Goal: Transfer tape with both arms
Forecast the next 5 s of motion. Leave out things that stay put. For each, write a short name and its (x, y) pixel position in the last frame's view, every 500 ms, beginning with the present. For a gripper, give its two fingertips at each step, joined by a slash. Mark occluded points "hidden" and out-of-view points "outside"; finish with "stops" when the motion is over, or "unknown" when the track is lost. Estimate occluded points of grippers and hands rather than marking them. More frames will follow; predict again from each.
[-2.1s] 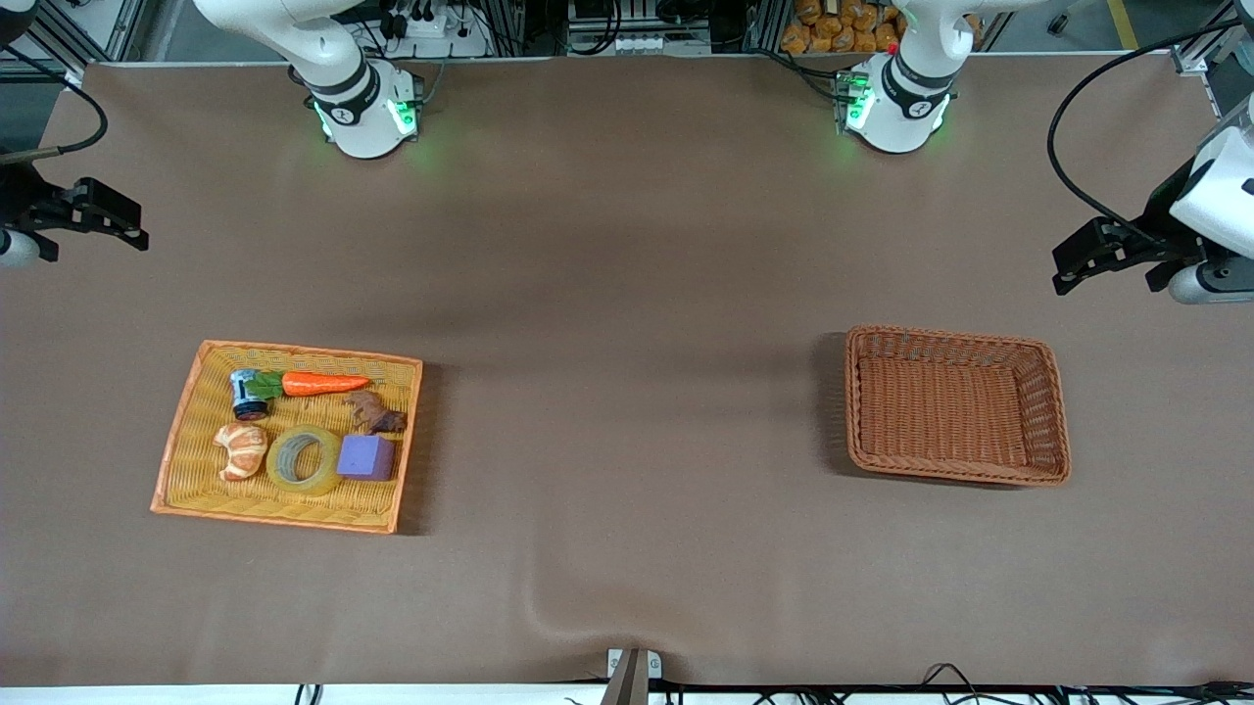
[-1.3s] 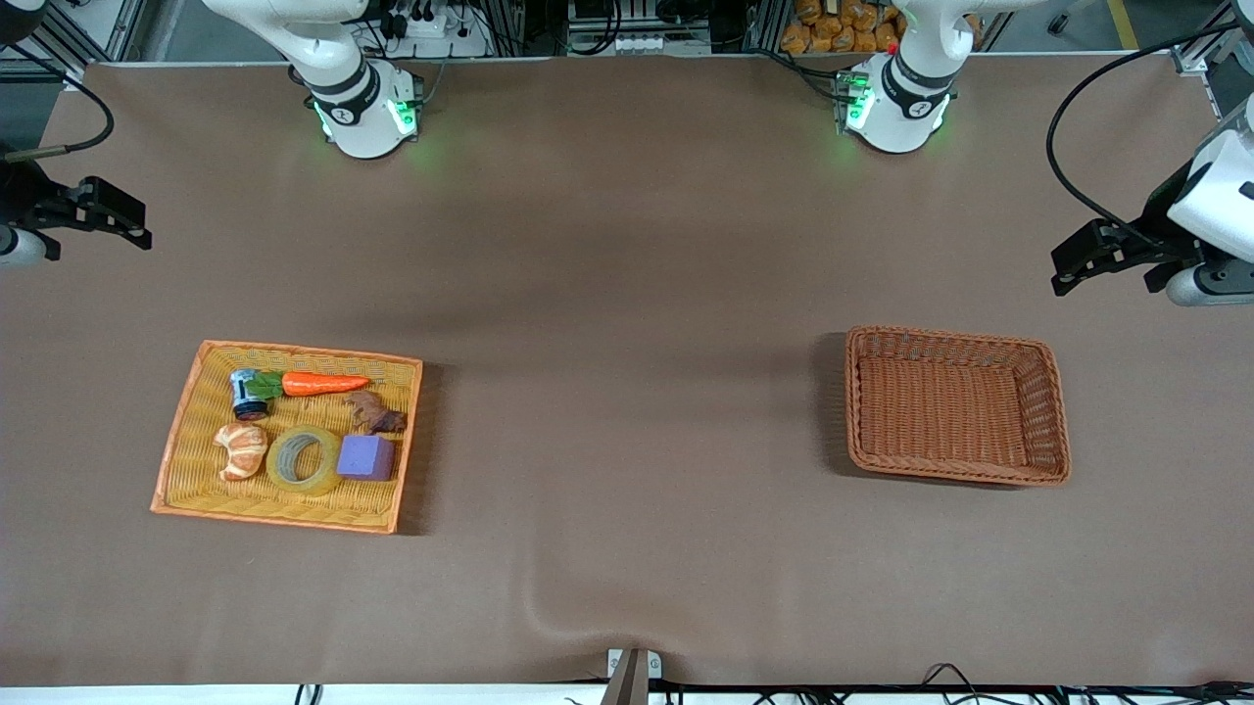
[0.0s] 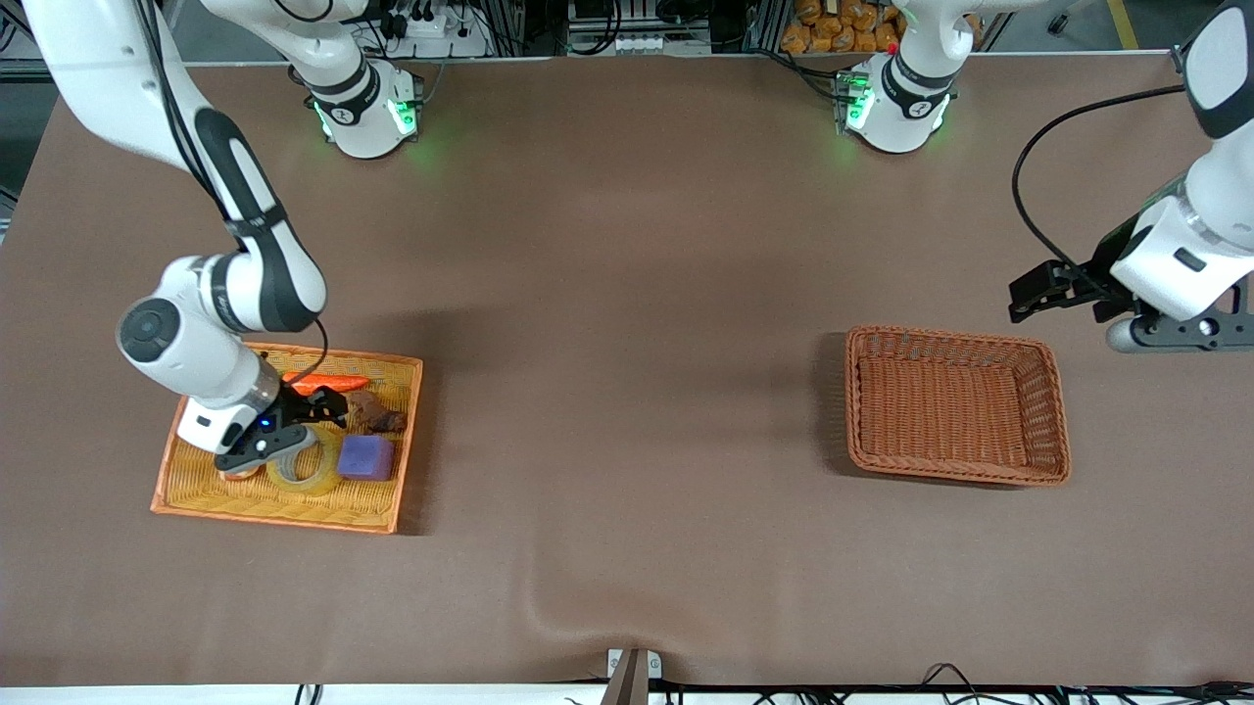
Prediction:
yellow tape roll: (304, 460) (304, 460) (292, 457) (351, 443) (546, 413) (612, 407) stops
robot's left gripper: (1016, 316)/(1094, 315) (992, 317)/(1069, 318) (978, 313)/(1055, 317) (944, 305)/(1021, 312) (884, 304)/(958, 307) (832, 313)/(900, 307) (766, 322)/(830, 312) (648, 360)/(703, 350) (635, 387)/(687, 381) (622, 399)/(672, 394) (625, 401)/(667, 396)
robot's right gripper: (286, 443)/(339, 423) (310, 450)/(347, 434) (315, 449)/(327, 443) (345, 425)/(359, 419) (592, 405)/(606, 402) (625, 405)/(650, 401) (486, 405)/(549, 398) (249, 366)/(320, 368) (98, 311)/(170, 321) (107, 310)/(177, 318) (70, 290)/(141, 295)

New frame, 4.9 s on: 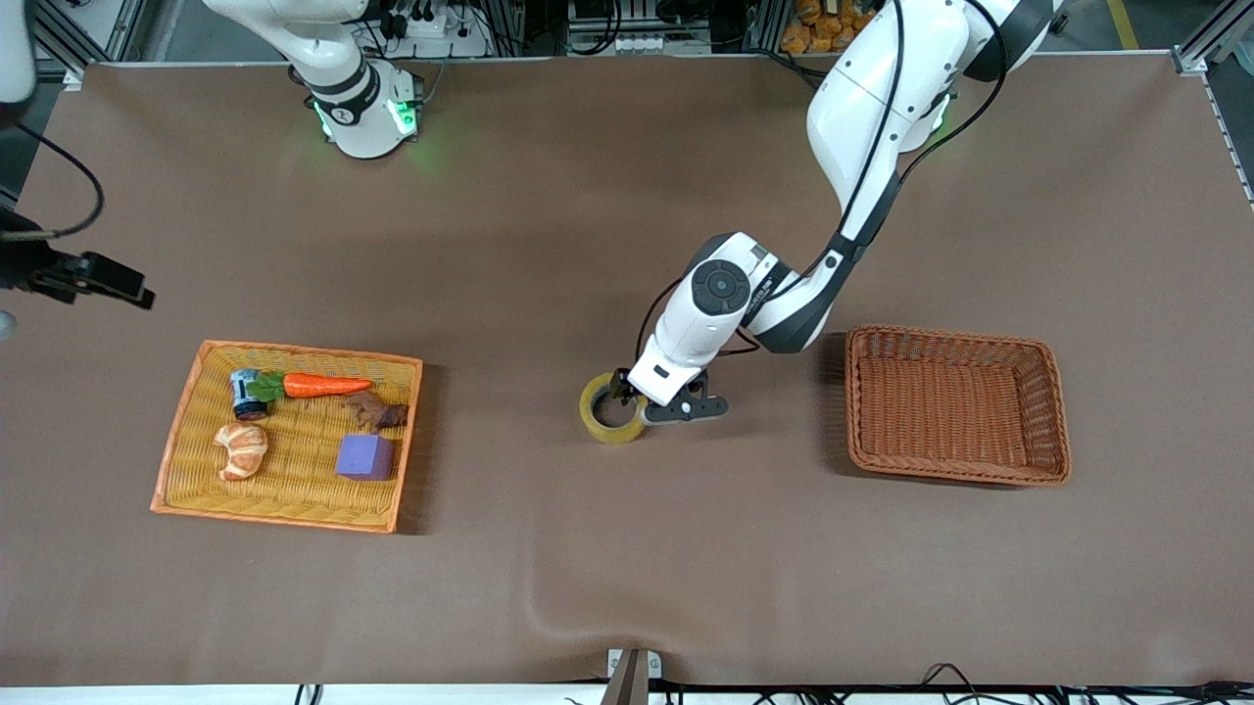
yellow tape roll: (613, 407) (613, 407) (613, 408) (619, 415) (707, 417) (830, 397) (901, 380) (944, 366) (951, 375) (951, 388) (952, 401)
robot's left gripper: (624, 400)/(668, 396) (627, 405)/(662, 402) (632, 406)/(656, 404) (639, 409)/(651, 408) (722, 414)/(735, 410) (857, 387)/(870, 383) (936, 378)/(950, 376) (976, 367)/(989, 368) (980, 390)/(993, 393) (958, 410)/(997, 419) (961, 398)/(1024, 412)

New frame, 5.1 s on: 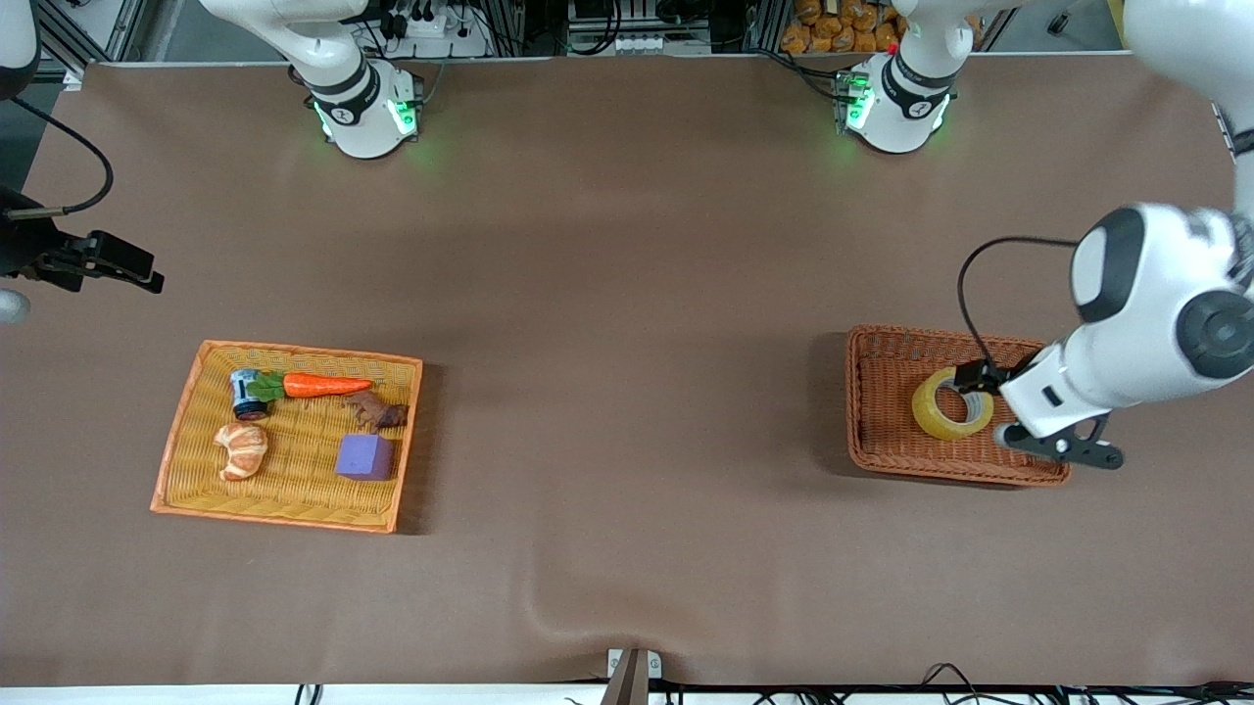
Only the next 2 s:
robot's left gripper: (965, 389)/(1031, 403) (1024, 301)/(1113, 314) (1084, 303)/(1177, 306) (1075, 290)/(1159, 283) (1044, 261)/(1126, 251)

